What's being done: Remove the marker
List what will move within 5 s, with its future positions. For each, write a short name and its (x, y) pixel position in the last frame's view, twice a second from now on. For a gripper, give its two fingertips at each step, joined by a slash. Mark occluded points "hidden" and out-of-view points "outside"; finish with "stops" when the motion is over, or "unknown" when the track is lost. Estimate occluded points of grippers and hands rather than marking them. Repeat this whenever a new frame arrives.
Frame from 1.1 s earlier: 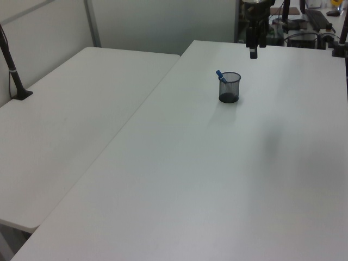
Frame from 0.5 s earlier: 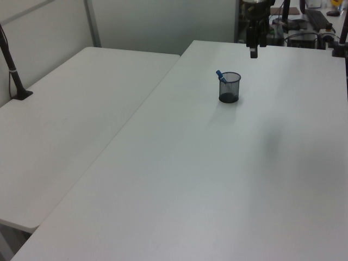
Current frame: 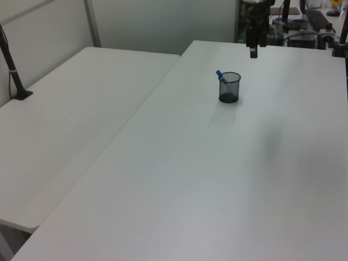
blue and white marker: (227, 85) (227, 85) (227, 85) (227, 85) (227, 85) (227, 84) (226, 76) (223, 60) (237, 64) (263, 88) (274, 92)
gripper: (263, 47)/(255, 58) (251, 42)/(241, 52) (230, 47)/(219, 56) (223, 60)/(215, 68) (222, 64)/(216, 72) (222, 69)/(217, 76) (219, 72)/(218, 74) (215, 45)/(214, 46) (224, 52)/(223, 54) (252, 81)/(251, 83) (263, 86)/(263, 88)

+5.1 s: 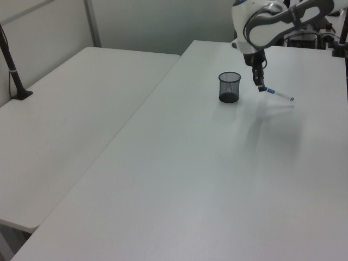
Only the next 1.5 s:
blue and white marker: (276, 93) (277, 101) stops
gripper: (262, 88)/(262, 90) (262, 98)/(262, 101) (259, 93)/(257, 103) (256, 61)/(250, 74)

